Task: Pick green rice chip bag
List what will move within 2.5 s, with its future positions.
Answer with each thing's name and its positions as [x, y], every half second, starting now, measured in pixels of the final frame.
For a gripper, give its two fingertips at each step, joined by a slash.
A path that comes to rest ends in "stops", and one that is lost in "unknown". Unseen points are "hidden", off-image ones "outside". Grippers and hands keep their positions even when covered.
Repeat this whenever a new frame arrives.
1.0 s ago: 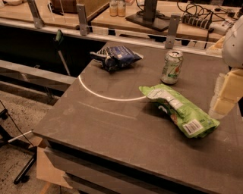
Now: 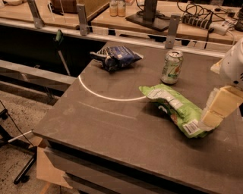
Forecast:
green rice chip bag: [181, 110] [181, 110] [181, 110] [180, 110] [177, 108] [182, 99]
robot gripper: [203, 128]/[206, 72] [188, 135]/[197, 88] [180, 140]/[191, 99] [176, 139]/[187, 106] [178, 129]/[184, 110] [189, 110]/[194, 94]

